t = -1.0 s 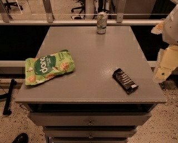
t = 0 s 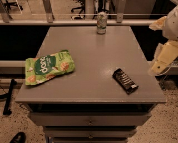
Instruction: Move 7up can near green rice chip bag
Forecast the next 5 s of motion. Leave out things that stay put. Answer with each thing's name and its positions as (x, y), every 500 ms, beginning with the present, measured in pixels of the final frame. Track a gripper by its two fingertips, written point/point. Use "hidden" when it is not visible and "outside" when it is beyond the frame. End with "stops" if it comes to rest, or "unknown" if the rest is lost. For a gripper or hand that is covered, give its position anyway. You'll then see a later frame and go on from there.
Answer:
7up can: (102, 23) (102, 23) (102, 23) (102, 23) (102, 23) (102, 23) (102, 23) (102, 23) (102, 23) (103, 21) (103, 19)
robot gripper: (150, 73)/(150, 27) (132, 57)/(139, 23) (113, 41)/(128, 18) (107, 35)/(123, 19) (105, 35)/(119, 22) (100, 33)/(113, 22) (96, 31)/(107, 22) (94, 29)/(102, 22) (95, 29)/(102, 22) (99, 25)/(102, 21) (99, 22)/(103, 18)

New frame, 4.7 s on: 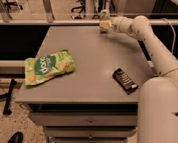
7up can: (104, 20) (103, 18) (100, 18) (91, 24) (88, 27) (88, 30) (86, 38) (84, 47) (82, 54) stops
robot gripper: (100, 23)/(103, 20) (98, 21)/(102, 18) (95, 20)/(99, 17) (87, 26)/(91, 23) (84, 29)/(88, 25) (84, 32)/(88, 28) (84, 41)/(87, 36) (82, 51)/(85, 45) (81, 59)/(83, 51) stops

